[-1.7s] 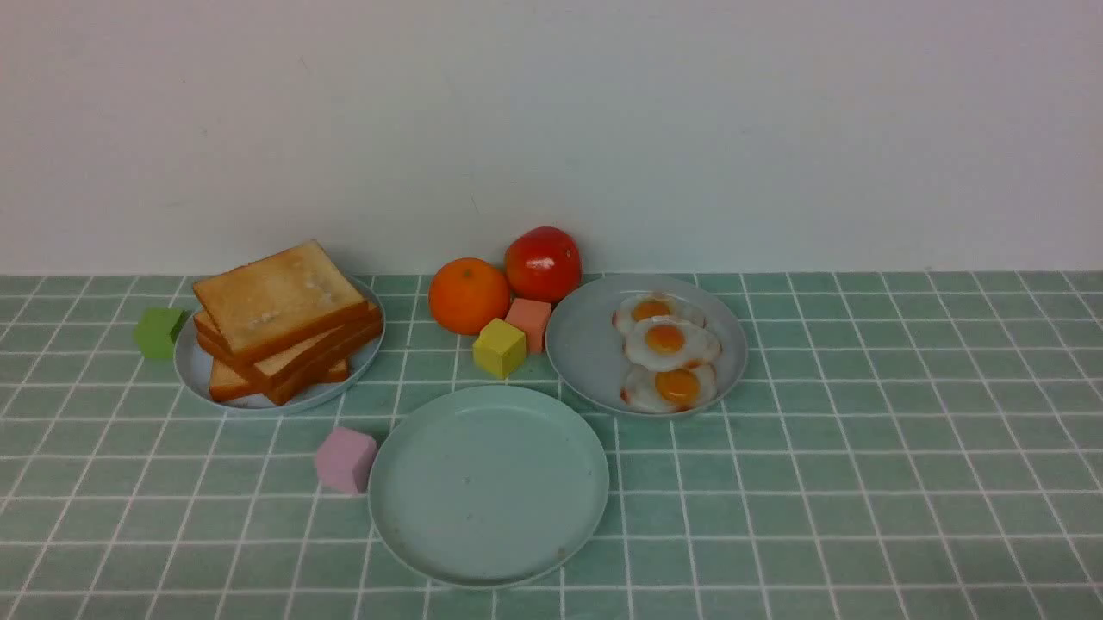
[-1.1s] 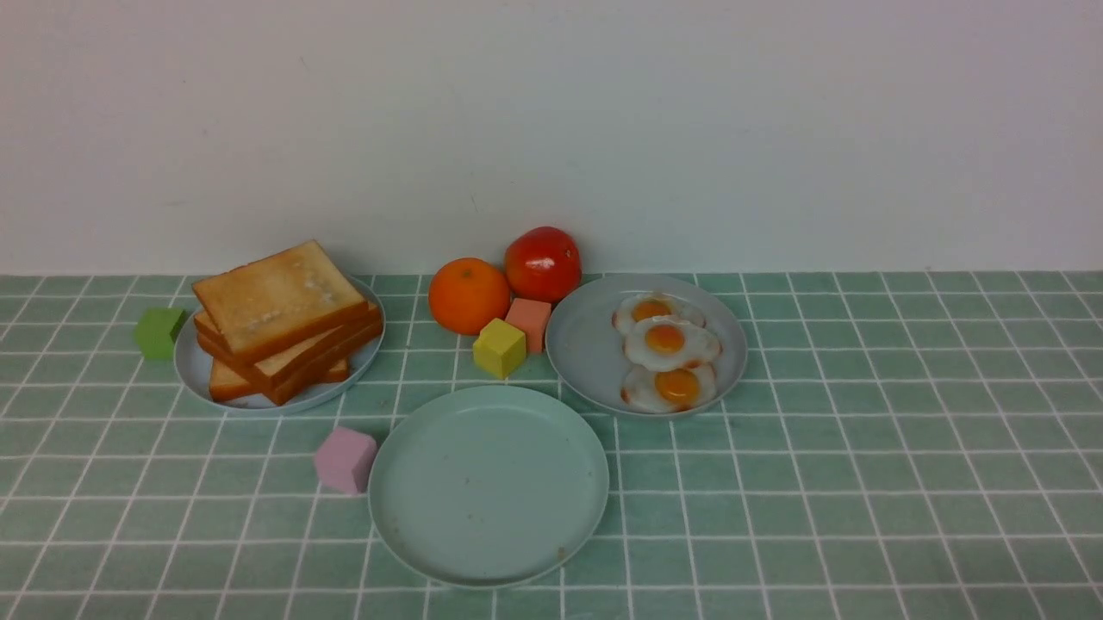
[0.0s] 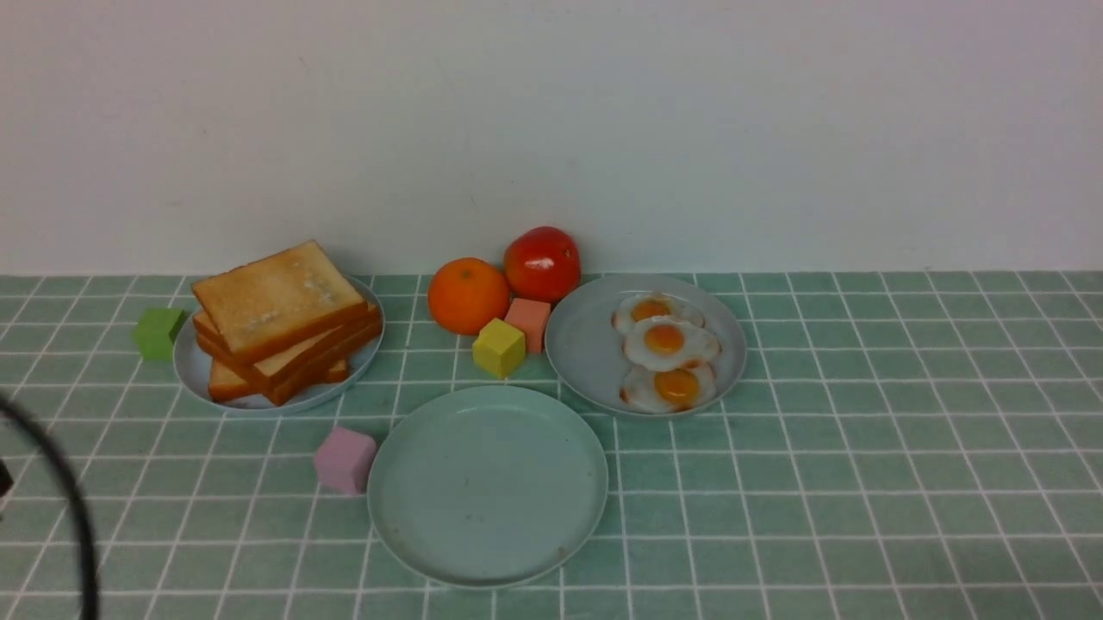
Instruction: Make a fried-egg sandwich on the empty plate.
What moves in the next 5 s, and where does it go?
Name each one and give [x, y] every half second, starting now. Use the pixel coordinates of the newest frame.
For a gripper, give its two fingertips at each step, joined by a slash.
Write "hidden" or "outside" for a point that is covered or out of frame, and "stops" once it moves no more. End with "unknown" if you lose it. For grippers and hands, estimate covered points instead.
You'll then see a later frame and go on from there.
toast slice: [279, 301] [279, 301] [279, 301] [279, 301] [281, 301] [315, 300] [395, 319] [475, 433] [498, 487] stops
robot's left gripper: outside [228, 477]/[228, 477] [285, 417]/[285, 417] [260, 322]/[261, 323] [247, 319]/[278, 349] [256, 331]/[265, 341] [400, 407]/[411, 417] [483, 499]/[491, 510] [470, 471]/[522, 533] [401, 337]/[402, 337] [252, 445]/[252, 446]
robot's right gripper: outside outside outside outside outside outside outside [1101, 479]/outside [1013, 484]/[1061, 466] [780, 389]/[829, 385] [700, 337]/[736, 356]

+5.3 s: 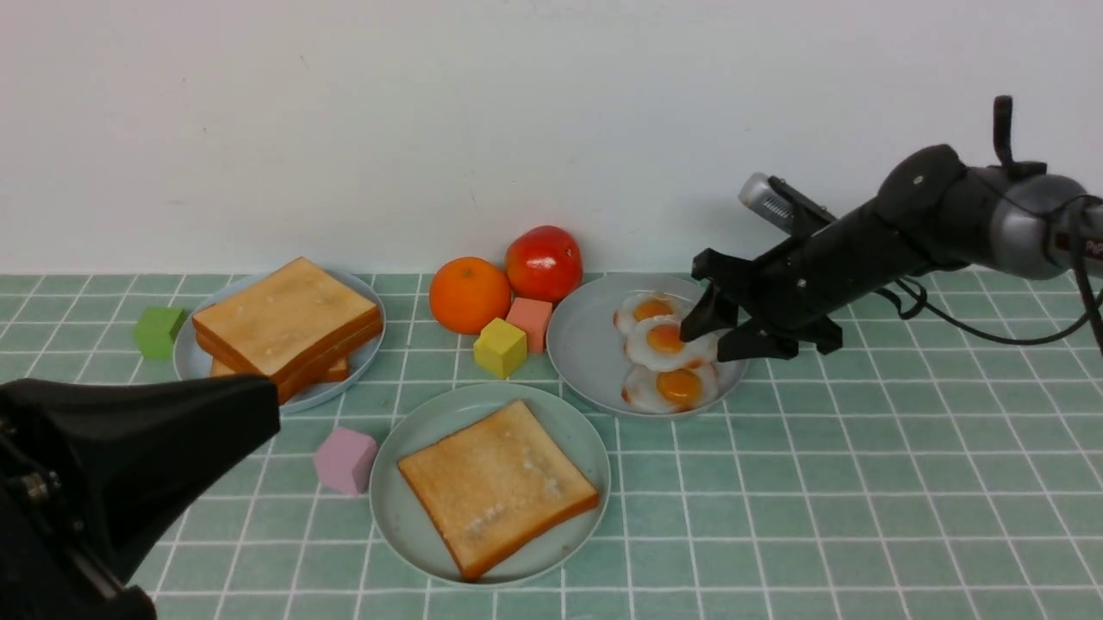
fried egg: [669, 343] [669, 343] [667, 343] [664, 343] [664, 343] [659, 339] [658, 318] [598, 358] [497, 443] [482, 466] [486, 474]
robot's left gripper: [264, 403]/[265, 403] [267, 390]/[267, 390] [267, 386]/[267, 386] [267, 384]/[267, 385] [267, 384]/[267, 385] [267, 384]/[267, 385] [253, 425]/[254, 426] [207, 464]/[209, 465] [205, 463]/[209, 465] [205, 466]/[210, 469] [336, 527]/[336, 527]
robot's right gripper: [683, 331]/[717, 350] [694, 337]/[730, 352] [687, 337]/[723, 353] [682, 339]/[714, 353] [687, 332]/[714, 344] [691, 330]/[706, 337] [702, 256]/[708, 258] [555, 354]/[560, 356] [508, 405]/[513, 408] [535, 405]/[578, 428] [804, 290]/[810, 289]

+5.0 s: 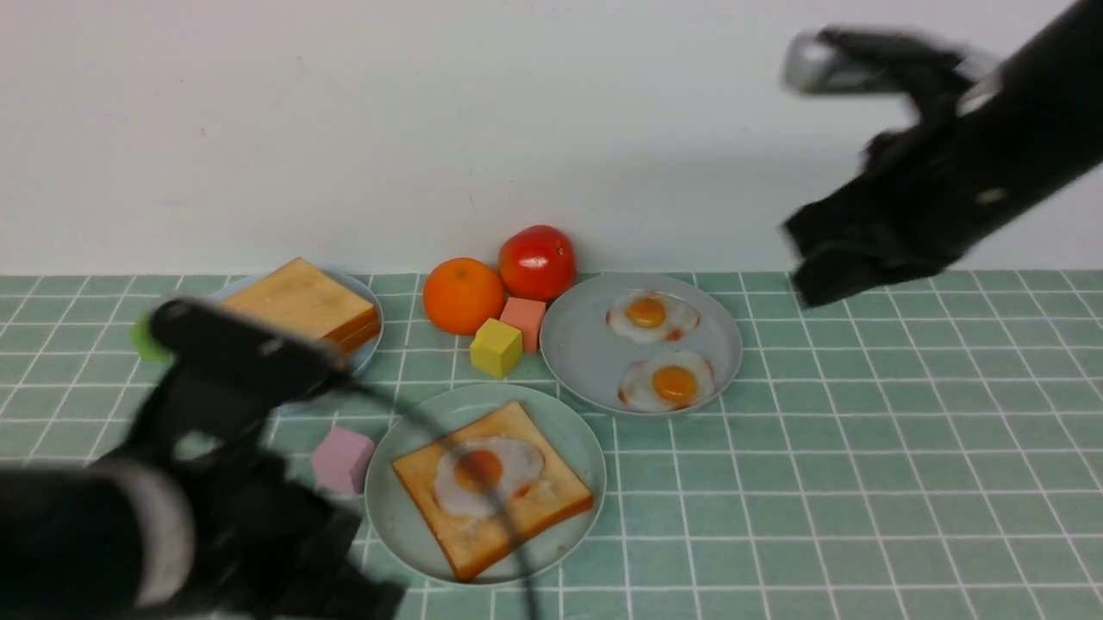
toast slice: [286, 320] [286, 320] [286, 320] [354, 357] [423, 393] [480, 427] [495, 448] [505, 452] [505, 463] stops
robot's left gripper: [336, 527]/[336, 527] [273, 340]/[273, 340] [263, 335]/[303, 362] [271, 348]/[293, 363] [269, 290]/[281, 297] [469, 467]/[479, 481] [488, 482]/[498, 495] [490, 477]/[515, 512] [474, 470]/[505, 508] [367, 405]/[367, 405] outside
robot's right gripper: [804, 290]/[810, 289] [1015, 281]/[1017, 280] [1048, 403]/[1052, 401] [1015, 418]/[1020, 415] [1008, 423]/[1015, 419] [1008, 425]/[1016, 420] [1010, 436]/[1019, 429] [1009, 438]/[1020, 431] [1006, 445]/[1018, 437] outside outside

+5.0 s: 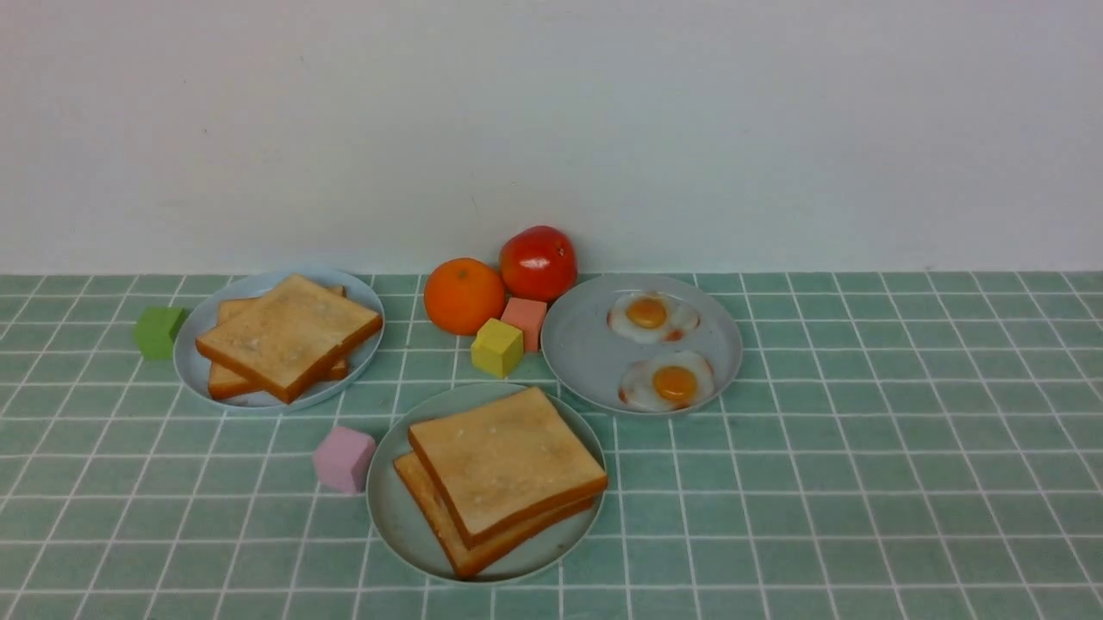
robot's left gripper: outside outside outside outside outside [121, 618]/[121, 618] outside outside stops

